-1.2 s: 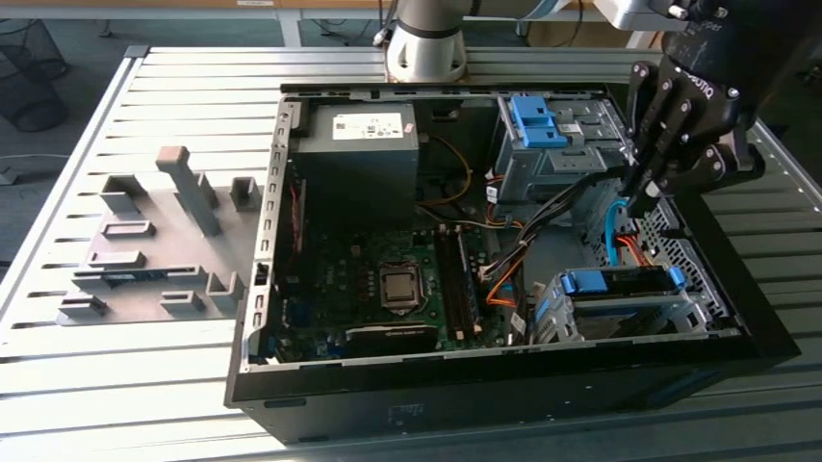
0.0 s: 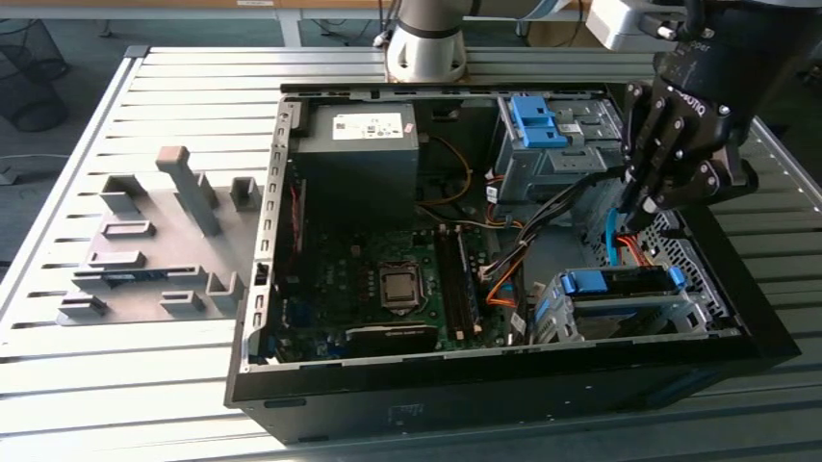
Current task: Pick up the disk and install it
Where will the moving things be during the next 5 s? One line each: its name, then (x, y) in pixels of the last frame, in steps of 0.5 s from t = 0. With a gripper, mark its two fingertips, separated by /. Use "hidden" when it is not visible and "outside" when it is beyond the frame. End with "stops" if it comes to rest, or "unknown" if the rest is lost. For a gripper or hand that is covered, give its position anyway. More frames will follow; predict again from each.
gripper: (631, 208)/(638, 220) (631, 214)/(635, 220) (631, 215)/(634, 220) (629, 214)/(631, 219) (627, 214)/(630, 219) (629, 225)/(632, 230) (630, 239)/(633, 245) (631, 249)/(633, 255) (631, 250)/(633, 256) stops

